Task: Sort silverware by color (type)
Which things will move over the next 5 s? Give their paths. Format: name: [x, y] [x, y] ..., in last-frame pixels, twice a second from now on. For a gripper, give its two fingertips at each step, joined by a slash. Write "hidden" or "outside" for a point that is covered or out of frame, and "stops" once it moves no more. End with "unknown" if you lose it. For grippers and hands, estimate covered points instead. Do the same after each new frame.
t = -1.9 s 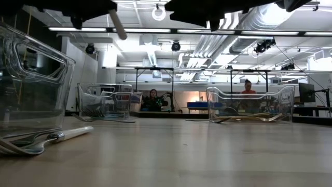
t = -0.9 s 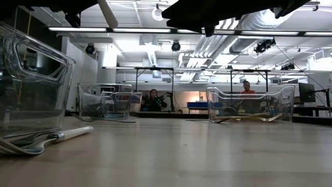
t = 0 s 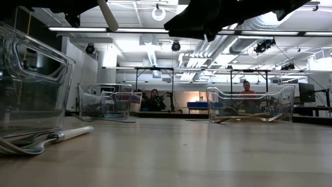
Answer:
robot's left gripper: outside outside outside outside outside outside [34, 52]/[9, 48] [130, 30]/[124, 22] [141, 30]/[138, 21] [142, 25]/[141, 16] [142, 22]/[141, 12]
robot's right gripper: [165, 27]/[169, 33] [165, 27]/[169, 33] [167, 37]/[172, 42] [167, 37]/[172, 43] [167, 37]/[172, 43] [167, 37]/[172, 43] [167, 37]/[172, 43] [167, 37]/[172, 42] [168, 38]/[172, 43] [169, 40]/[173, 43] [169, 35]/[173, 39]

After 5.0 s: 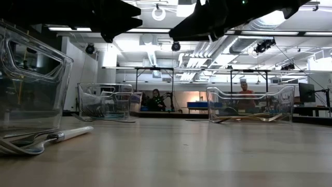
dark metal fork: [209, 121] [209, 121] [209, 121] [209, 121] [209, 121] [209, 121] [209, 121] [209, 121] [212, 119] [205, 120] [202, 99]
robot's right gripper: [169, 35]/[173, 39] [180, 13]/[183, 21] [182, 14]/[183, 24] [215, 100]/[226, 102] [220, 112]/[231, 112] [222, 118]/[233, 117] [218, 119]/[229, 118] [219, 122]/[228, 121] [222, 122]/[225, 121] [217, 122]/[220, 122] [190, 99]/[194, 99]

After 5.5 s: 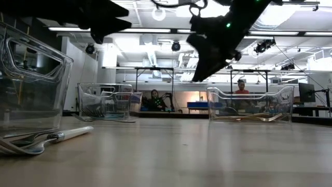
dark metal fork: [199, 78] [195, 48] [173, 13] hidden hidden hidden hidden hidden hidden hidden hidden
robot's left gripper: [132, 25]/[130, 14] [125, 28]/[122, 18] [132, 17]/[128, 7] [134, 19]/[131, 9] [134, 32]/[133, 24] [134, 31]/[133, 24] [134, 30]/[133, 22] stops
robot's right gripper: [195, 80]/[198, 80] [198, 47]/[200, 50] [188, 20]/[188, 24] [188, 13]/[188, 18] outside outside outside outside outside outside outside

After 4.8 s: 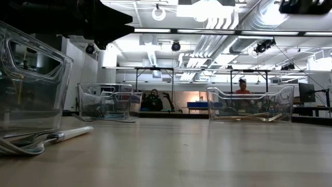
robot's left gripper: [134, 28]/[133, 20] [134, 29]/[133, 20] [134, 31]/[133, 22] [134, 32]/[133, 23] [134, 34]/[133, 25] [134, 34]/[133, 25] [134, 34]/[133, 26] [134, 35]/[133, 26] stops
robot's right gripper: outside outside outside outside outside outside outside outside [331, 146]/[331, 146] outside outside

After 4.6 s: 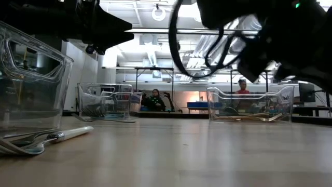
dark metal fork: hidden hidden hidden [320, 132] [298, 132] [270, 132] [266, 132] stops
robot's left gripper: [134, 36]/[132, 27] [134, 37]/[132, 28] [134, 37]/[132, 28] [134, 37]/[132, 28] [134, 37]/[132, 28] [134, 37]/[132, 28] [133, 41]/[132, 33] [148, 42]/[147, 30] [198, 90]/[199, 96] [206, 105]/[199, 122] [215, 104]/[209, 116]
robot's right gripper: outside outside outside outside [283, 134]/[283, 134] [224, 125]/[224, 125] [227, 94]/[227, 94] [253, 56]/[253, 56] [244, 41]/[244, 41] stops

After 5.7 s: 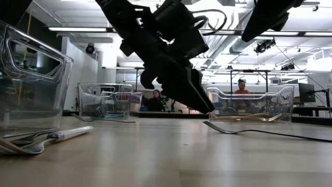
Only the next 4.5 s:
dark metal fork: [266, 132] [266, 132] [267, 131] [255, 128] [203, 105] [153, 43] [137, 12] [138, 12] [141, 15] [150, 28]
robot's left gripper: [213, 110]/[208, 112] [214, 127]/[210, 131] [215, 129]/[211, 132] [212, 129]/[211, 131] [171, 102]/[168, 103] [134, 38]/[132, 36] [116, 27]/[116, 25] [117, 26]/[116, 24] [117, 27]/[117, 25] [131, 40]/[132, 39]
robot's right gripper: [243, 40]/[243, 40] [243, 40]/[243, 40] [243, 40]/[243, 40] [243, 40]/[243, 40] [248, 38]/[248, 38] [243, 30]/[243, 30] [196, 32]/[196, 32] [183, 0]/[184, 17] [180, 11]/[184, 29] [180, 13]/[184, 32]

